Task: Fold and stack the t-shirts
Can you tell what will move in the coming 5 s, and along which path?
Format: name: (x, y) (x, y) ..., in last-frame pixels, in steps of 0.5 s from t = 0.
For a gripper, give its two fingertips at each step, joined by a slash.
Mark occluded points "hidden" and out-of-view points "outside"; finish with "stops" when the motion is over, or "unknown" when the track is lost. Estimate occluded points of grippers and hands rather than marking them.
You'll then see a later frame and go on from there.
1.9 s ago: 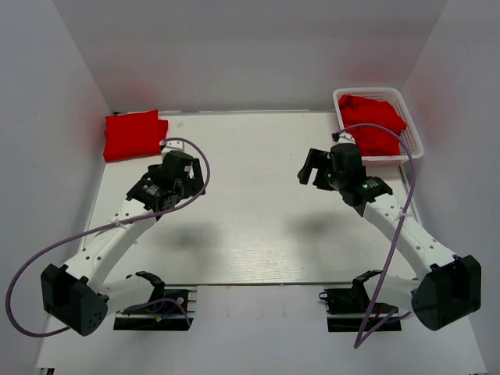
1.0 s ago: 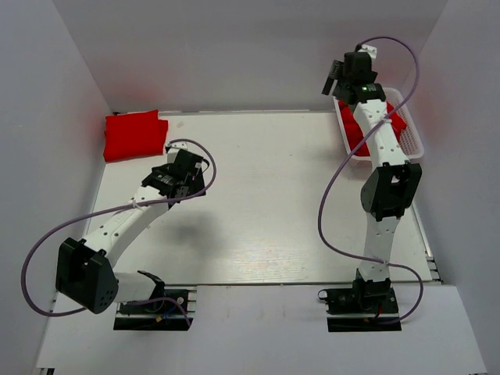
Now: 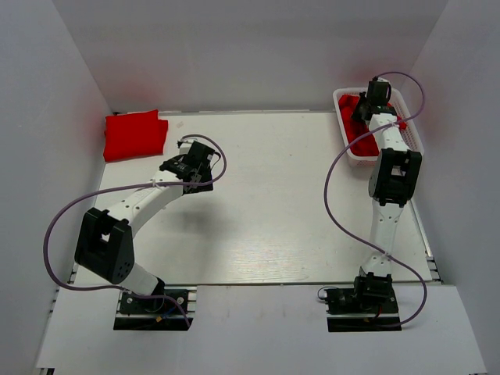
red t-shirt: (373, 124) (374, 119) (397, 102) (341, 79) (276, 145) (249, 213) (247, 230) stops
robot's left gripper: (175, 189)/(200, 186) (174, 186)/(200, 184) (176, 177)/(202, 174) (175, 176)/(201, 173) (165, 172)/(193, 166) (162, 193)/(189, 186) (169, 201)/(196, 196) (170, 191)/(198, 187) (172, 195)/(200, 192) (175, 194)/(202, 190) (200, 210)/(220, 209)
robot's right gripper: (355, 117)/(357, 118) (369, 104)/(369, 104) (419, 19)/(419, 19) outside (301, 21)/(301, 21) (264, 217)/(265, 217) (265, 203)/(281, 192) (279, 182)/(302, 176) (281, 182)/(303, 177) (281, 182)/(304, 177) (272, 212)/(292, 205)

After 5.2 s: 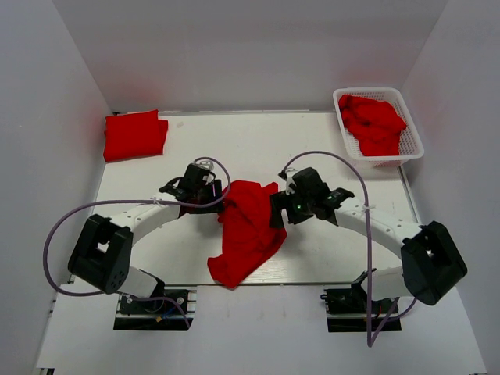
red t-shirt: (247, 230) (247, 230) (245, 208) (241, 145) (251, 79) (265, 112) (269, 177) (278, 190) stops
robot's left gripper: (207, 209)/(224, 208) (224, 209)/(225, 209) (211, 167)/(211, 167) (171, 83)/(171, 83) (139, 22)/(140, 22) (86, 31)/(86, 31) (177, 96)/(177, 96) (174, 156)/(197, 153) (192, 145)/(216, 146) (222, 141)/(241, 148) (236, 143)/(254, 154)
robot's right gripper: (270, 223)/(289, 216) (271, 224)/(272, 224) (288, 193)/(288, 193) (331, 103)/(331, 103) (372, 35)/(372, 35) (466, 40)/(466, 40) (348, 60)/(348, 60) (272, 121)/(292, 112) (283, 128)/(306, 123) (298, 189)/(321, 190) (305, 195)/(328, 198)

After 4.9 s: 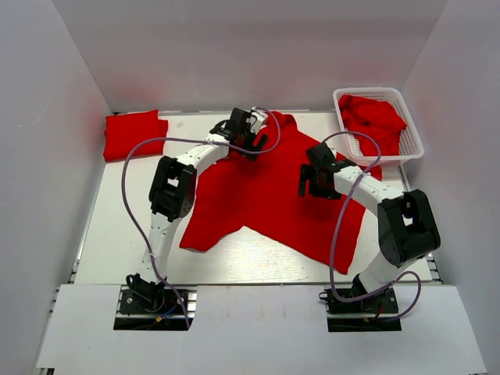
red t-shirt: (279, 191) (279, 190) (279, 189) (276, 187) (262, 185) (247, 180) stops
robot's left gripper: (236, 144)/(254, 155) (230, 139)/(249, 150) (217, 130)/(236, 138) (201, 130)/(220, 132) (174, 151)/(193, 148) (150, 161)/(170, 155) (160, 142)/(182, 139) (161, 183)/(186, 176) (172, 255)/(194, 245) (178, 263)/(195, 253) (177, 265)/(195, 253)
robot's right gripper: (304, 195)/(328, 197) (308, 202)/(332, 205) (310, 210)/(333, 212) (310, 210)/(333, 213) (302, 199)/(324, 199) (288, 176)/(309, 173) (291, 161)/(312, 158) (305, 182)/(329, 184) (315, 194)/(339, 198) stops

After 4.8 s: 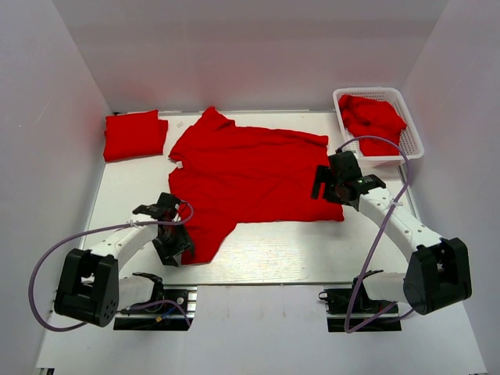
red t-shirt: (247, 178) (247, 178) (247, 178) (247, 178) (247, 178) (247, 179) (255, 183) (259, 178) (259, 169) (259, 165) (259, 164)
robot's left gripper: (177, 264)/(193, 255) (178, 264)/(194, 254) (188, 257)/(188, 257) (188, 244)/(188, 244) (188, 241)/(188, 241) (186, 229)/(186, 229) (180, 236)/(180, 236) (188, 207)/(188, 207) (191, 166)/(191, 166) (191, 155)/(191, 155) (196, 144)/(196, 144)
robot's right gripper: (315, 194)/(340, 199) (316, 194)/(340, 199) (319, 197)/(343, 202) (325, 210)/(348, 218) (333, 214)/(342, 217) (340, 216)/(340, 216) (348, 229)/(348, 229) (347, 213)/(347, 213) (347, 189)/(347, 189) (348, 176)/(348, 176) (345, 174)/(346, 174)

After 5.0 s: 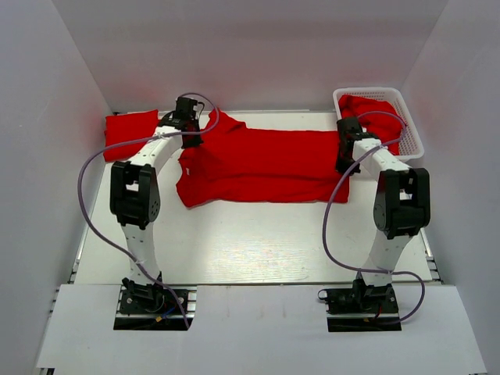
red t-shirt: (259, 164) (259, 164) (259, 164) (259, 164) (259, 164) (259, 170) (258, 185) (258, 192) stops
robot's left gripper: (195, 145)/(195, 145) (187, 139)/(209, 138) (174, 170)/(199, 166) (176, 201)/(200, 195) (176, 206)/(198, 199) (173, 213)/(195, 204) (169, 245)/(192, 233) (166, 199)/(191, 189) (190, 210)/(212, 202) (188, 210)/(211, 203) (188, 211)/(211, 208)
robot's right gripper: (346, 175)/(346, 175) (329, 171)/(352, 174) (330, 180)/(353, 185) (328, 185)/(350, 192) (327, 190)/(348, 196) (329, 195)/(351, 202) (332, 215)/(354, 223) (334, 196)/(358, 203) stops

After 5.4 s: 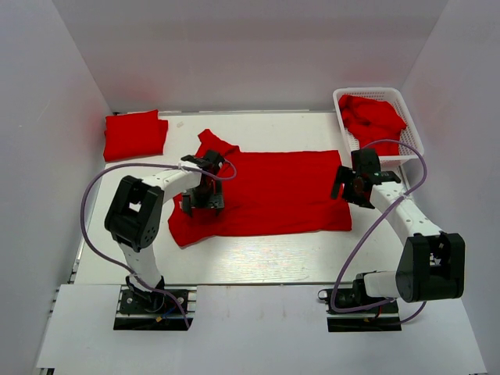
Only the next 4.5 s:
robot's left gripper: (192, 215)/(215, 214) (207, 211)/(207, 211) (201, 212)/(207, 212) (204, 210)/(206, 210) (213, 192)/(213, 192) (222, 179)/(222, 179) (211, 170)/(233, 170) (203, 176)/(226, 177) (197, 210)/(221, 209) (189, 229)/(214, 225)
robot's right gripper: (336, 198)/(360, 204) (336, 202)/(359, 208) (335, 202)/(359, 208) (335, 202)/(359, 208) (335, 202)/(359, 208) (335, 200)/(359, 205) (336, 200)/(361, 205) (324, 194)/(347, 197) (310, 212)/(331, 216) (317, 221)/(339, 228)

